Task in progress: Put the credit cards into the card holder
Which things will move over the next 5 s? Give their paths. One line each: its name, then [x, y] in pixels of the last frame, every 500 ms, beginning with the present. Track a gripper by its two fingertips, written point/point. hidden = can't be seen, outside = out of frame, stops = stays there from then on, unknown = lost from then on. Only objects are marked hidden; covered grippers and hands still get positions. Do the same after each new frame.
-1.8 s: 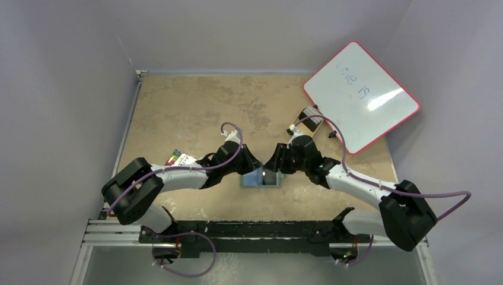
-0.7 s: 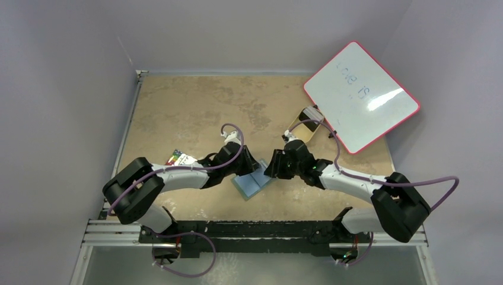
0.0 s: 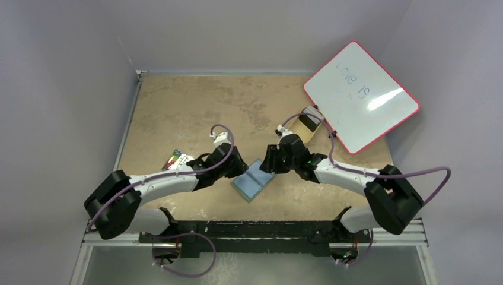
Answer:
robot's left gripper: [243, 168]/[247, 167] [229, 183]/[234, 181] [233, 179]/[236, 178] [237, 170]/[241, 169] [238, 164]/[242, 163] [233, 162]/[246, 160] [223, 151]/[238, 152] [214, 151]/[230, 153] [210, 149]/[226, 151] stops
robot's right gripper: [260, 168]/[268, 168] [255, 168]/[263, 168] [252, 173]/[259, 172] [249, 174]/[256, 174] [257, 174]/[263, 174] [268, 132]/[278, 129] [300, 116]/[311, 112] [309, 120]/[319, 115] [311, 118]/[317, 115] [312, 117]/[314, 116] [308, 115]/[308, 115]

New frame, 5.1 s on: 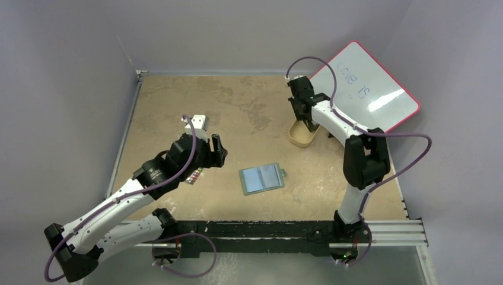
black credit card: hidden [280, 124] [267, 148] [263, 161] [264, 166] [264, 170] [265, 174] [265, 176] [264, 177] [259, 178] [255, 179]
robot's left gripper: [209, 150]/[226, 151] [217, 159]/[231, 158] [226, 172]/[236, 170] [239, 173]/[241, 173] [241, 179]/[242, 179] stops
robot's right gripper: [305, 115]/[305, 115] [288, 121]/[288, 121] [271, 148]/[271, 148] [269, 162]/[269, 162] [269, 166]/[269, 166] [269, 169]/[269, 169] [270, 173]/[270, 173] [269, 176]/[269, 176] [269, 178]/[269, 178] [265, 177]/[265, 177] [259, 179]/[259, 179]

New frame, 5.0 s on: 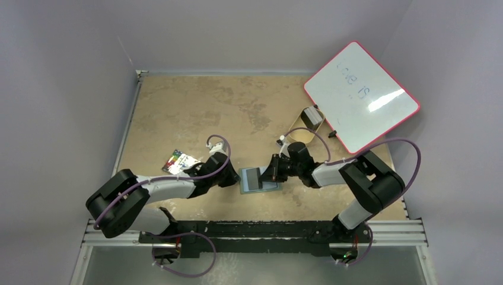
robot's left gripper: [239, 178]/[240, 178] [237, 178]/[237, 178] [237, 178]/[237, 178] [236, 178]/[237, 178] [229, 168]/[238, 166] [220, 154]/[236, 153] [210, 152]/[228, 153] [206, 151]/[225, 152] [205, 151]/[224, 152] [204, 151]/[223, 152] [210, 156]/[227, 154]
robot's right gripper: [259, 179]/[259, 179] [259, 177]/[261, 177] [257, 176]/[261, 176] [253, 177]/[256, 178] [253, 158]/[259, 157] [289, 110]/[300, 108] [304, 117]/[314, 113] [310, 118]/[317, 114] [311, 116]/[313, 115] [313, 113]/[314, 113] [305, 112]/[305, 112]

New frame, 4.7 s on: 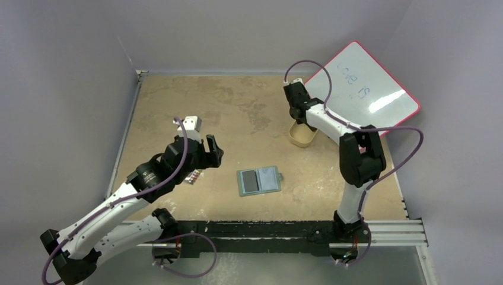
black credit card: hidden hidden hidden [251, 148] [250, 157] [247, 171] [250, 179] [253, 180] stops
robot's left gripper: [203, 151]/[222, 151] [218, 157]/[232, 154] [235, 153]/[243, 149] [246, 150]/[249, 148] [246, 151]/[246, 150] [245, 167]/[245, 167] [247, 179]/[248, 178] [251, 179]/[251, 179] stops
robot's right gripper: [312, 114]/[312, 114] [291, 121]/[291, 121] [262, 146]/[262, 146] [258, 148]/[258, 148] [257, 153]/[258, 154] [266, 157]/[272, 157] [276, 167]/[284, 167] [276, 168]/[282, 168] [276, 171]/[281, 171] stops

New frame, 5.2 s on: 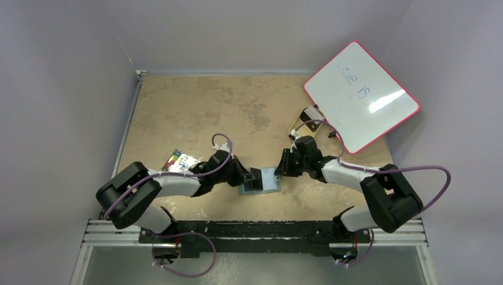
black credit card: [256, 179] [257, 179] [258, 179] [257, 180] [258, 180] [261, 180] [258, 180] [256, 180] [257, 179] [262, 180] [266, 181]
robot's left gripper: [254, 177]/[254, 177] [255, 177]/[256, 177] [257, 179]/[257, 178] [254, 180]/[254, 180] [256, 179]/[256, 179] [257, 180]/[259, 179] [254, 179]/[260, 177] [251, 177]/[259, 175] [250, 177]/[258, 175] [255, 177]/[262, 175] [261, 177]/[268, 175]

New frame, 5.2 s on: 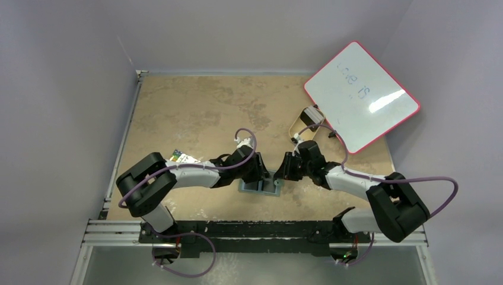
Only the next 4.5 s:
robot's left gripper: [263, 178]/[270, 176] [250, 176]/[259, 175] [243, 177]/[253, 175] [245, 177]/[255, 176] [248, 178]/[258, 176] [254, 176]/[263, 174] [260, 174]/[268, 172] [249, 174]/[259, 171] [243, 176]/[254, 173] [245, 177]/[256, 174]

